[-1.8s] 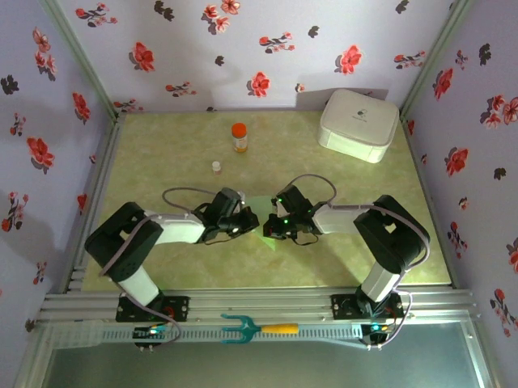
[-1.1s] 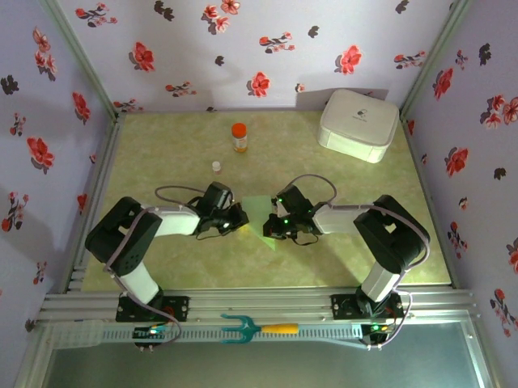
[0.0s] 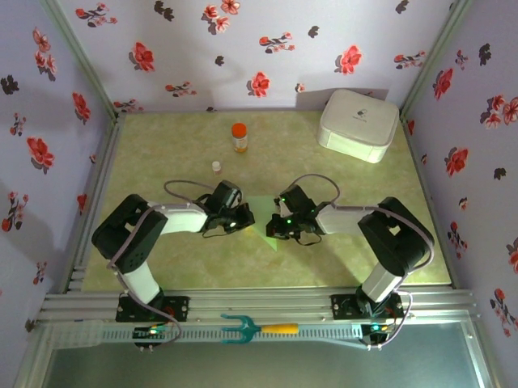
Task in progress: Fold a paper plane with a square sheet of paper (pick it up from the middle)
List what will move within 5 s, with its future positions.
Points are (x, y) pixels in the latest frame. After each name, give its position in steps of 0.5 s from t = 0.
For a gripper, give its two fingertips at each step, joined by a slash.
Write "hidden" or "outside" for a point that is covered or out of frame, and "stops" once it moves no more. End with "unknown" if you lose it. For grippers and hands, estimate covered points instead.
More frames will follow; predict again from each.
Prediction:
robot's left gripper: (253, 222)/(253, 222) (253, 222)/(254, 222) (253, 222)/(253, 222) (253, 222)/(253, 222) (253, 222)/(253, 222) (254, 219)/(254, 219) (256, 225)/(257, 225) (248, 221)/(248, 221) (238, 217)/(239, 217) (239, 213)/(242, 211) (241, 209)/(247, 206)
robot's right gripper: (268, 234)/(268, 234) (260, 236)/(260, 236) (267, 242)/(268, 242) (276, 249)/(277, 249) (266, 225)/(266, 225) (270, 235)/(271, 236) (270, 235)/(271, 235) (270, 234)/(271, 234) (279, 231)/(281, 232) (278, 225)/(285, 226) (279, 224)/(280, 225)

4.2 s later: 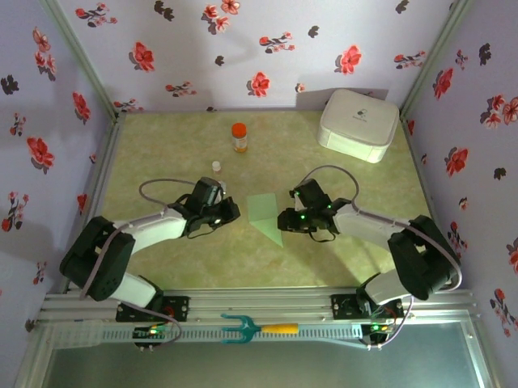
robot's left gripper: (238, 213)/(239, 213) (240, 216)/(244, 213) (242, 210)/(249, 206) (244, 208)/(253, 203) (251, 204)/(258, 198) (252, 206)/(259, 201) (257, 203)/(258, 203) (253, 204)/(253, 204) (255, 205)/(257, 204) stops
robot's right gripper: (280, 225)/(289, 225) (278, 226)/(283, 227) (280, 223)/(281, 223) (283, 221)/(284, 221) (284, 220)/(285, 220) (284, 220)/(285, 220) (283, 219)/(286, 220) (288, 215)/(296, 216) (284, 220)/(293, 218) (273, 236)/(281, 228) (271, 235)/(278, 228)

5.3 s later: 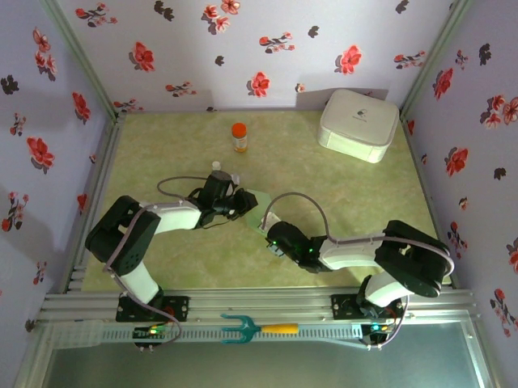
robot's left gripper: (256, 205)/(258, 203) (256, 205)/(258, 204) (256, 205)/(259, 203) (249, 202)/(258, 196) (244, 201)/(254, 194) (245, 202)/(253, 197) (250, 207)/(251, 206) (253, 209)/(253, 209) (255, 209)/(256, 208) stops
robot's right gripper: (272, 233)/(277, 228) (273, 233)/(277, 229) (275, 231)/(276, 230) (274, 231)/(274, 231) (268, 229)/(269, 229) (264, 227)/(265, 227) stops

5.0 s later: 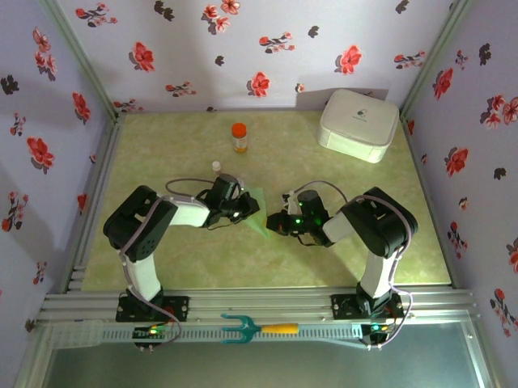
robot's right gripper: (264, 224)/(264, 224) (264, 224)/(264, 224) (264, 224)/(264, 225) (264, 224)/(265, 225) (265, 224)/(268, 226) (266, 227)/(268, 228) (267, 229)/(269, 229) (269, 230)/(271, 231) (271, 231)/(272, 232) (274, 234)/(275, 234) (275, 235)/(276, 236)

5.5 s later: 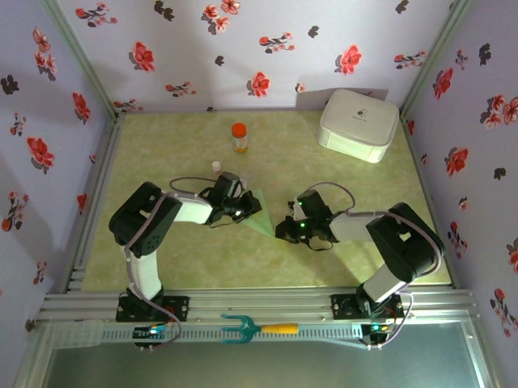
robot's right gripper: (275, 236)/(277, 237) (277, 239)/(278, 239) (277, 228)/(277, 228) (262, 223)/(263, 223) (262, 226)/(263, 226) (265, 229)/(266, 229) (261, 230)/(262, 230) (266, 232)/(266, 232) (269, 233)/(269, 233) (272, 235)/(272, 235) (284, 241)/(284, 241)

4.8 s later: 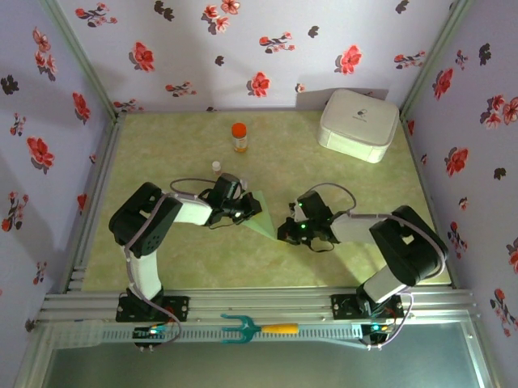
robot's left gripper: (261, 210)/(262, 210) (261, 210)/(261, 209) (261, 210)/(261, 209) (262, 210)/(262, 210) (262, 210)/(262, 210) (262, 210)/(262, 210) (263, 211)/(263, 211) (260, 211)/(261, 211) (247, 200)/(247, 200) (242, 195)/(242, 195) (243, 189)/(243, 189)
robot's right gripper: (278, 238)/(278, 238) (279, 231)/(279, 231) (272, 236)/(272, 236) (280, 242)/(280, 242) (265, 221)/(265, 221) (266, 225)/(266, 225) stops

